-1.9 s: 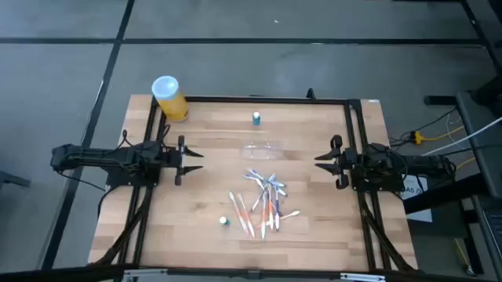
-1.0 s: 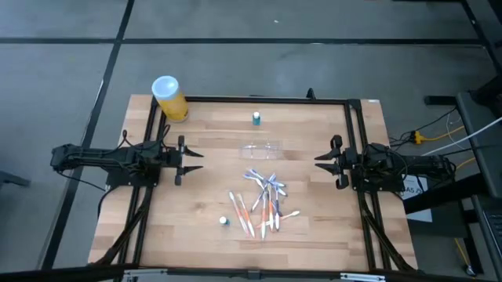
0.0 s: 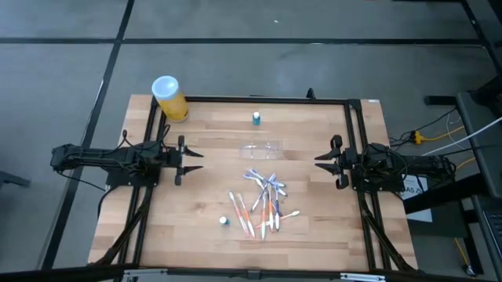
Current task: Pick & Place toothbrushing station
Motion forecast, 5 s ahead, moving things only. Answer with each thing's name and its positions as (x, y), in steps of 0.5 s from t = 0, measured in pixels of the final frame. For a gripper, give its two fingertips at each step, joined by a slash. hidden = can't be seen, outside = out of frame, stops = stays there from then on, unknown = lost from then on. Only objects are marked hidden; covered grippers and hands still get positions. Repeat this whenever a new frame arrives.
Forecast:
robot's left gripper: (204, 158)/(204, 167) (204, 158)/(204, 167) (204, 158)/(204, 164) (170, 122)/(163, 128) (166, 109)/(163, 118) (171, 87)/(174, 95) (184, 95)/(190, 104) (226, 126)/(227, 136) (244, 120)/(244, 129) (257, 102)/(257, 111) (252, 113)/(252, 121)
robot's right gripper: (315, 164)/(314, 159) (315, 159)/(314, 156) (344, 142)/(340, 139) (353, 135)/(349, 132) (366, 131)/(361, 125) (334, 117)/(335, 112) (319, 126)/(322, 122) (310, 140)/(313, 136) (321, 142)/(324, 139) stops

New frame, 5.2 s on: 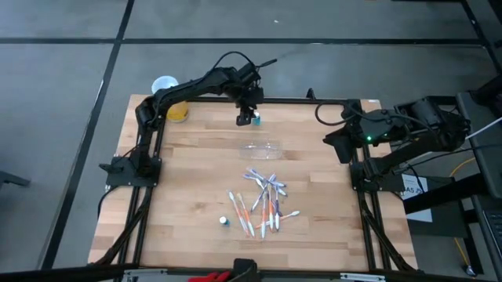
robot's right gripper: (323, 142)/(326, 138) (323, 145)/(326, 142) (321, 148)/(323, 144) (320, 150)/(322, 146) stops

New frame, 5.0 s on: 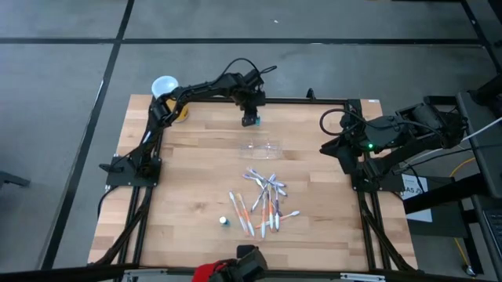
small teal mouthwash bottle with white cap: (256, 118) (256, 118) (258, 117) (260, 114) (258, 117) (259, 113) (263, 120) (266, 128) (266, 135) stops
robot's left gripper: (257, 113)/(257, 118) (257, 114)/(257, 118) (259, 111)/(259, 115) (260, 109)/(260, 113) (258, 112)/(258, 116) (258, 108)/(259, 112) (263, 116)/(264, 120) (265, 123)/(266, 128) (265, 129)/(265, 134) stops

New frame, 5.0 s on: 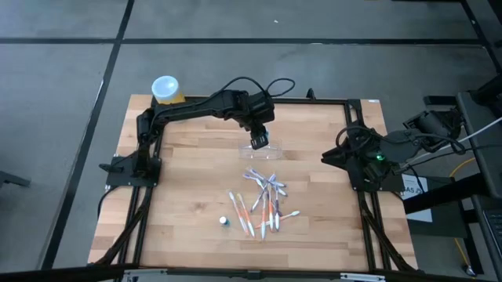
small teal mouthwash bottle with white cap: (264, 133) (263, 137) (261, 141) stops
robot's left gripper: (263, 129)/(265, 134) (262, 132)/(264, 136) (261, 139)/(264, 143) (261, 135)/(264, 139) (258, 140)/(261, 144) stops
robot's right gripper: (321, 161)/(322, 157) (320, 167)/(321, 162) (323, 171)/(323, 166) (326, 175)/(326, 169) stops

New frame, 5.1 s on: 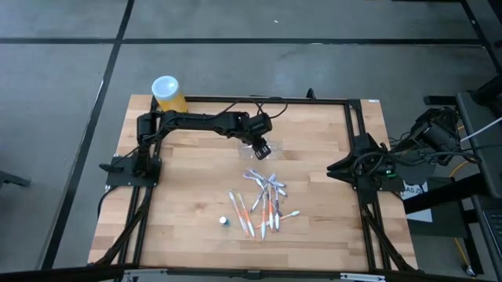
robot's left gripper: (260, 139)/(263, 143) (260, 139)/(263, 143) (262, 137)/(265, 141) (261, 134)/(265, 139) (260, 124)/(264, 128) (234, 147)/(235, 153) (222, 192)/(221, 199) (221, 222)/(220, 233) (222, 218)/(222, 228) (224, 213)/(224, 223) (224, 214)/(225, 224)
robot's right gripper: (327, 175)/(327, 170) (327, 175)/(327, 170) (327, 175)/(327, 170) (327, 175)/(327, 170) (327, 175)/(327, 169) (325, 169)/(325, 163) (317, 176)/(318, 171) (312, 203)/(312, 198) (319, 219)/(318, 213) stops

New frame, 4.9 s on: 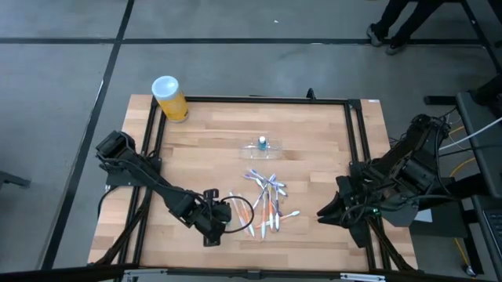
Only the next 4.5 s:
small teal mouthwash bottle with white cap: hidden hidden hidden hidden hidden (254, 145) (260, 144) (264, 143) stops
robot's left gripper: (224, 214)/(224, 224) (224, 215)/(224, 225) (225, 216)/(225, 224) (227, 211)/(227, 216) (243, 171)/(245, 176) (251, 137)/(253, 141) (258, 139)/(260, 144) (259, 138)/(260, 142) (258, 139)/(259, 143) (258, 142)/(260, 146)
robot's right gripper: (318, 222)/(318, 216) (319, 224)/(318, 218) (320, 225)/(320, 219) (320, 225)/(319, 218) (319, 222)/(318, 216) (318, 218)/(318, 211) (321, 216)/(320, 210) (325, 218)/(324, 213) (326, 218)/(325, 212) (328, 214)/(327, 208)

